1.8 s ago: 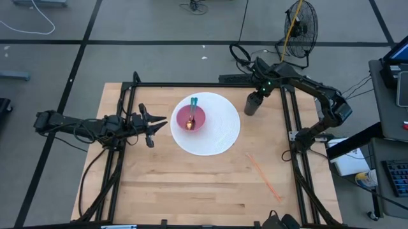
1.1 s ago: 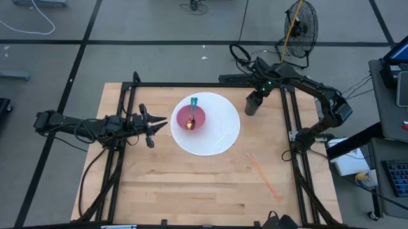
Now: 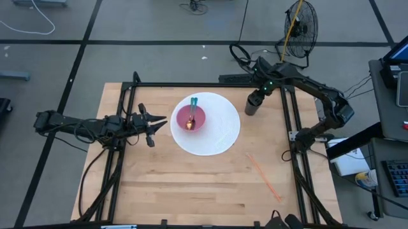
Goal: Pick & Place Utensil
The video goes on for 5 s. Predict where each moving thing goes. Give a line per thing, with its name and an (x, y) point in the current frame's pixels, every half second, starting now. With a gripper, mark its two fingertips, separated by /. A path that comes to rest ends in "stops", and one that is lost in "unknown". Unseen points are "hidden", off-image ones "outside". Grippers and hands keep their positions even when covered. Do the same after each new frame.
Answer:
dark gray cup: (252, 105) (252, 105) (253, 105) (253, 106) (249, 103) (241, 101) (236, 102) (227, 103) (223, 109) (220, 112) (217, 114)
robot's right gripper: (257, 98)/(261, 95) (259, 102)/(262, 99) (259, 100)/(261, 99) (260, 99)/(260, 99) (256, 95)/(256, 95) (248, 93)/(248, 93) (244, 94)/(244, 94) (233, 95)/(233, 95) (228, 101)/(228, 101) (224, 104)/(224, 104) (221, 105)/(221, 105)

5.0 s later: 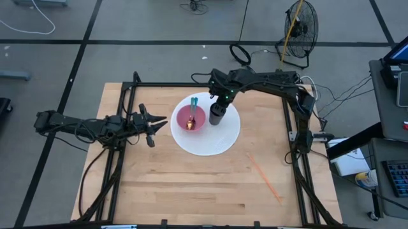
robot's left gripper: (166, 117)/(167, 121) (167, 118)/(168, 122) (169, 119)/(170, 123) (169, 119)/(170, 123) (169, 119)/(170, 123) (169, 119)/(170, 123) (169, 119)/(170, 123) (170, 122)/(171, 126) (171, 129)/(171, 133) (172, 143)/(171, 147) (172, 146)/(171, 150)
robot's right gripper: (221, 105)/(221, 105) (221, 107)/(221, 107) (222, 106)/(222, 106) (221, 108)/(221, 108) (221, 109)/(222, 106) (221, 106)/(223, 104) (223, 99)/(225, 97) (230, 108)/(231, 105) (237, 123)/(237, 120) (233, 148)/(232, 146) (239, 152)/(238, 150)

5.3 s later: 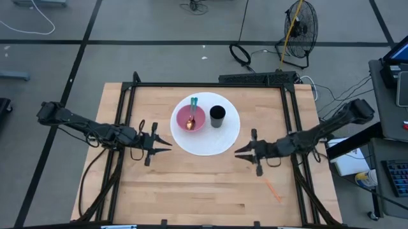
robot's right gripper: (235, 156)/(235, 153) (237, 160)/(237, 158) (234, 173)/(234, 170) (247, 161)/(249, 159) (251, 162)/(253, 160) (252, 158)/(256, 155) (251, 159)/(255, 155) (251, 161)/(255, 158) (254, 160)/(257, 158) stops

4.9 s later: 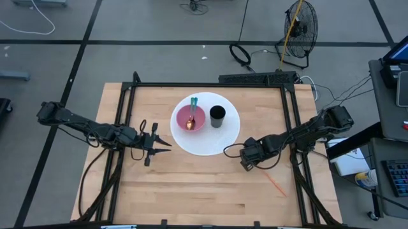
orange straw: (267, 175) (268, 174) (263, 170) (258, 167) (246, 154) (235, 141) (226, 126) (224, 107) (224, 102) (217, 105) (220, 107)
robot's right gripper: (256, 160)/(256, 159) (255, 159)/(255, 159) (246, 156)/(246, 156) (237, 156)/(237, 156) (227, 153)/(227, 153) (221, 139)/(221, 139) (228, 115)/(228, 115) (230, 97)/(230, 97) (226, 92)/(226, 92) (217, 94)/(217, 94) (219, 98)/(219, 98)

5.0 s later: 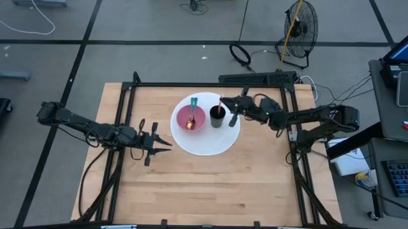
orange straw: (220, 107) (224, 107) (222, 110) (222, 111) (222, 111) (223, 112) (226, 112) stops
robot's left gripper: (172, 146)/(171, 150) (172, 146)/(171, 150) (172, 146)/(171, 150) (172, 146)/(171, 150) (172, 146)/(171, 150) (172, 146)/(171, 150) (172, 146)/(171, 150) (172, 147)/(171, 151) (173, 137)/(173, 142) (174, 121)/(174, 125) (166, 121)/(166, 125)
robot's right gripper: (219, 98)/(219, 98) (226, 100)/(226, 100) (223, 103)/(223, 103) (222, 105)/(222, 104) (222, 106)/(223, 103) (226, 101)/(228, 97) (232, 98)/(233, 94) (236, 111)/(235, 106) (251, 130)/(249, 124) (248, 133)/(247, 128) (247, 134)/(246, 129)

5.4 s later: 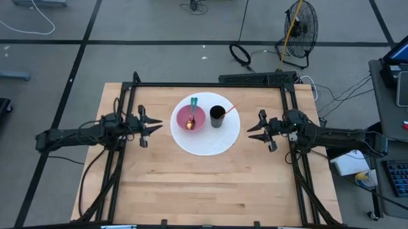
robot's right gripper: (248, 135)/(247, 131) (255, 141)/(253, 136) (255, 141)/(254, 136) (256, 142)/(255, 137) (257, 143)/(256, 138) (256, 138)/(255, 133) stops

